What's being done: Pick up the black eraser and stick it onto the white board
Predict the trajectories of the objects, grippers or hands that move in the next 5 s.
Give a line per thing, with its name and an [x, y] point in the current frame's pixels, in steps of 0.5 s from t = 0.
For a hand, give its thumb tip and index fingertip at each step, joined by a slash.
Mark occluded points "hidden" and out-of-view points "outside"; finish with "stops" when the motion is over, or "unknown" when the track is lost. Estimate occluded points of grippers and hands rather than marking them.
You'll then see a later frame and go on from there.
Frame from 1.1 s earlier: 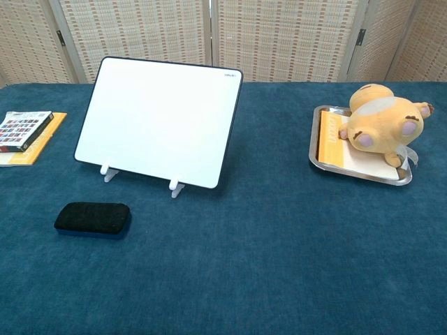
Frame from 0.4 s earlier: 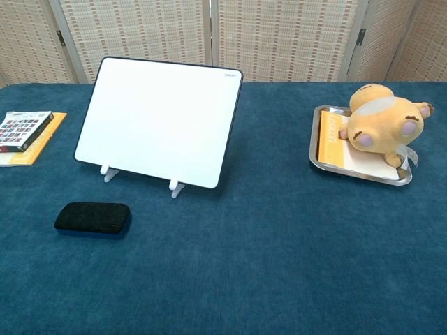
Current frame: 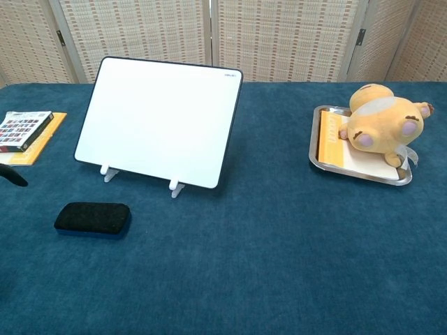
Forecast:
black eraser: [93, 220] [93, 220] [93, 220] [92, 219] [84, 189] [69, 119] [111, 105] [148, 111] [158, 113] [163, 122] [166, 125]
five-fingered robot hand: [0, 246]/[27, 185] [70, 239]/[102, 189] [89, 236]/[112, 196] [88, 232]/[104, 200] [82, 205]/[90, 173] [68, 139]/[72, 99] [110, 124]/[112, 86] [146, 128]/[151, 94] [156, 129]/[162, 98] [160, 136]/[167, 107] [161, 141]/[173, 96]

